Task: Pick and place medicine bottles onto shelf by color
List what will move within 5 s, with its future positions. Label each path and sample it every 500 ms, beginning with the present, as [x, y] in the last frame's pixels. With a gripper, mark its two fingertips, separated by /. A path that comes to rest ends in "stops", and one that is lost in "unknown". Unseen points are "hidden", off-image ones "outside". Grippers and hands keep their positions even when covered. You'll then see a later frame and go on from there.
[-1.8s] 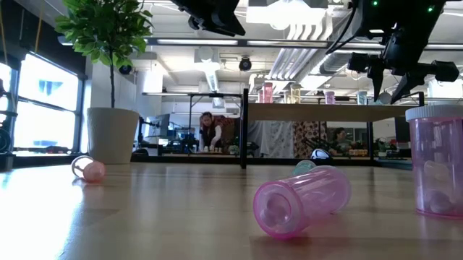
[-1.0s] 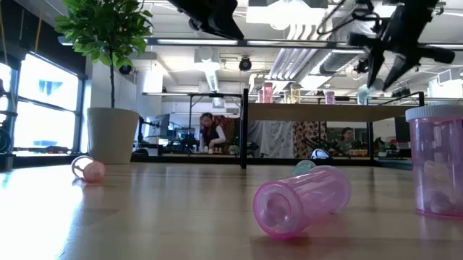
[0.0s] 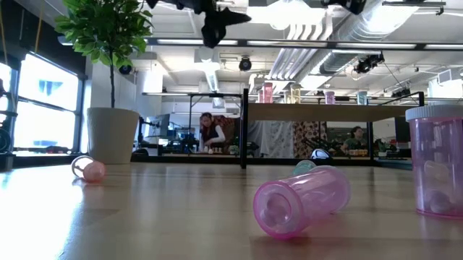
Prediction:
robot's left gripper: [251, 18]/outside outside outside outside outside outside outside [288, 5]/outside [295, 29]/[297, 18] [289, 37]/[293, 32] [291, 37]/[296, 33]
robot's right gripper: outside/[324, 2] outside outside outside outside outside outside outside outside outside/[298, 13] [291, 4]/[299, 23]

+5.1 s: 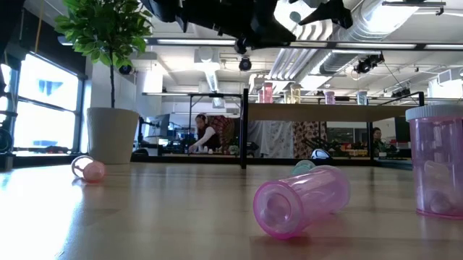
teal medicine bottle: [295, 17] [294, 26] [293, 30] [293, 32] [293, 32] [293, 32] [293, 35] [291, 37] [299, 38] [309, 39] [333, 42]
robot's left gripper: [290, 41]/[294, 39] [287, 49]/[291, 48] [287, 49]/[291, 48] [286, 50]/[291, 49] [286, 50]/[290, 49] [286, 50]/[290, 49] [283, 52]/[289, 51] [281, 55]/[287, 55] [279, 55]/[284, 56] [275, 61]/[280, 62] [267, 68]/[272, 69]
robot's right gripper: [291, 5]/[300, 24] [291, 21]/[301, 39] [290, 26]/[298, 38] [292, 27]/[297, 36] [292, 26]/[297, 35] [292, 26]/[296, 34] [294, 29]/[298, 37] [292, 32]/[297, 39] [292, 30]/[297, 38] [305, 26]/[310, 33] [330, 36]/[336, 40]

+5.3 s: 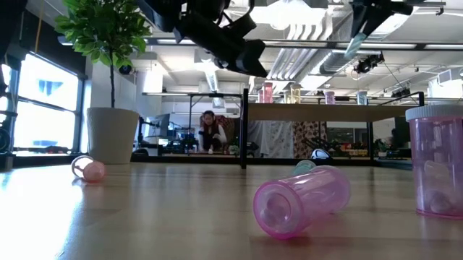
teal medicine bottle: [354, 45] [364, 61] [377, 76] [377, 87] [374, 93] stops
robot's left gripper: [261, 74]/[266, 74] [260, 73]/[264, 74] [257, 71]/[261, 72] [259, 70]/[263, 71] [259, 70]/[263, 71] [259, 70]/[263, 71] [259, 70]/[263, 71] [259, 70]/[263, 71] [259, 70]/[263, 71] [259, 70]/[263, 71] [253, 66]/[257, 68]
robot's right gripper: [354, 38]/[360, 40] [362, 55]/[369, 56] [376, 71]/[384, 70] [374, 80]/[381, 79] [369, 88]/[377, 87] [370, 89]/[378, 88] [369, 91]/[377, 89] [367, 91]/[378, 89] [369, 91]/[380, 88] [366, 91]/[377, 89] [355, 72]/[365, 71]

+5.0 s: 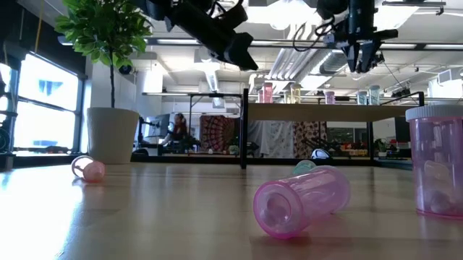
pink medicine bottle: [438, 161] [438, 161] [438, 161] [438, 161] [438, 161] [438, 161] [438, 161] [438, 161] [437, 161] [435, 159] [420, 146]
robot's left gripper: [253, 66]/[257, 68] [233, 59]/[237, 58] [210, 48]/[212, 44] [187, 50]/[185, 44] [175, 40]/[171, 30] [166, 29]/[165, 12] [161, 4]/outside [159, 2]/outside [162, 4]/outside [162, 4]/outside [167, 8]/outside
robot's right gripper: [355, 72]/[365, 71] [346, 56]/[356, 57] [355, 57]/[366, 59] [373, 49]/[383, 56] [391, 40]/[390, 61] outside/[391, 42] [450, 57]/[381, 85] outside/[398, 137] outside/[403, 146] [460, 136]/[416, 144] [454, 132]/[417, 141]

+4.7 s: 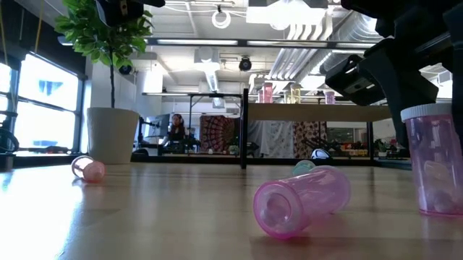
pink medicine bottle: [435, 159] [410, 138] [317, 82] [316, 47] [332, 37] [346, 56] [340, 84] [337, 95] stops
robot's left gripper: [163, 5]/outside [173, 12]/outside [187, 27]/[188, 17] [194, 39]/[195, 33] [197, 53]/[200, 51] [194, 66]/[198, 64] [192, 69]/[196, 68] [196, 65]/[201, 63] stops
robot's right gripper: [459, 136]/[417, 144] [422, 118]/[397, 128] [312, 66]/[316, 76] [314, 38]/[320, 44] [330, 31]/[336, 34] [343, 55]/[350, 57] [333, 88]/[339, 88] [333, 91]/[340, 92] stops

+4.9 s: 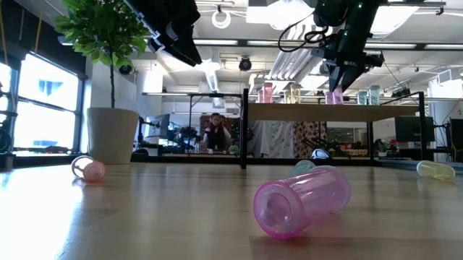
robot's left gripper: [196, 64]/[201, 63] [196, 64]/[201, 63] [196, 64]/[201, 63] [199, 66]/[204, 60] [163, 85]/[171, 77] [135, 79]/[148, 67] [98, 94]/[124, 86] [81, 125]/[113, 122] [72, 150]/[106, 147] [75, 172]/[110, 168] [60, 182]/[97, 180]
robot's right gripper: [333, 92]/[342, 92] [333, 91]/[342, 92] [333, 80]/[342, 80] [323, 66]/[332, 68] [311, 50]/[321, 55] [305, 43]/[313, 49] stops

